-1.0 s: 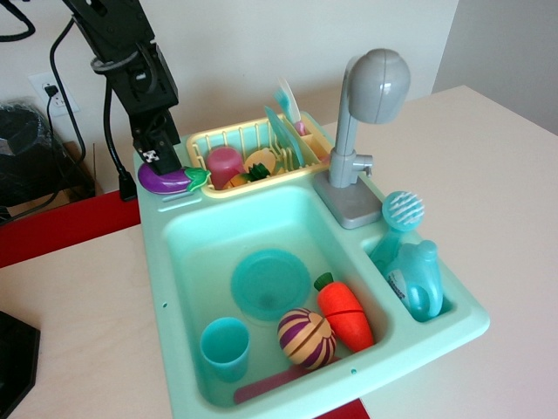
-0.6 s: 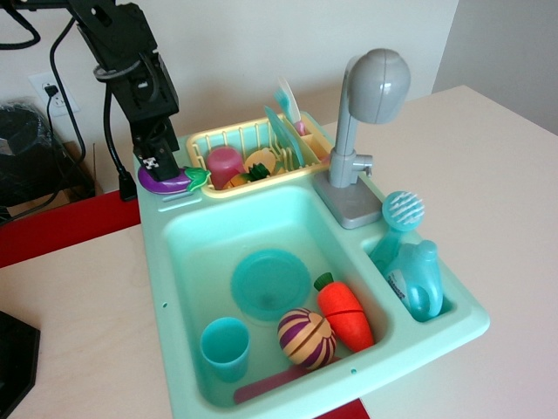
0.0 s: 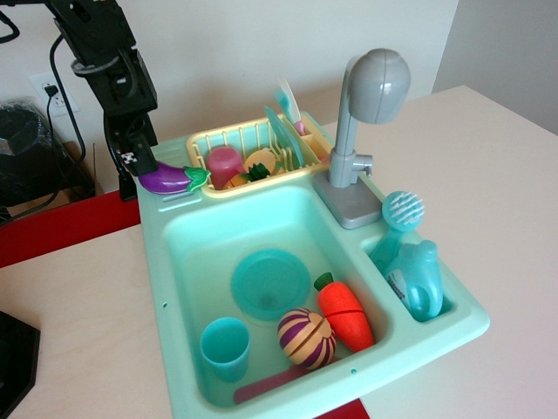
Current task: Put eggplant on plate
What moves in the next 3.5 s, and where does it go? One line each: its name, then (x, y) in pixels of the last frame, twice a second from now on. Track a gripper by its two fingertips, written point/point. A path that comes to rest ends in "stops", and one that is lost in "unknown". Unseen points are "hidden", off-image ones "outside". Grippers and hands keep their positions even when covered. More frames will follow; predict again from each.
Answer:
purple toy eggplant: (172, 179) (172, 179) (171, 177) (176, 176) (220, 206) (264, 242) (270, 275) (269, 275)
black robot gripper: (144, 175)/(146, 156) (149, 188)/(152, 165) (161, 193)/(160, 169) (170, 197)/(167, 173) (209, 229)/(207, 204) (249, 267)/(248, 240) (258, 300)/(259, 273) (247, 292)/(247, 260)

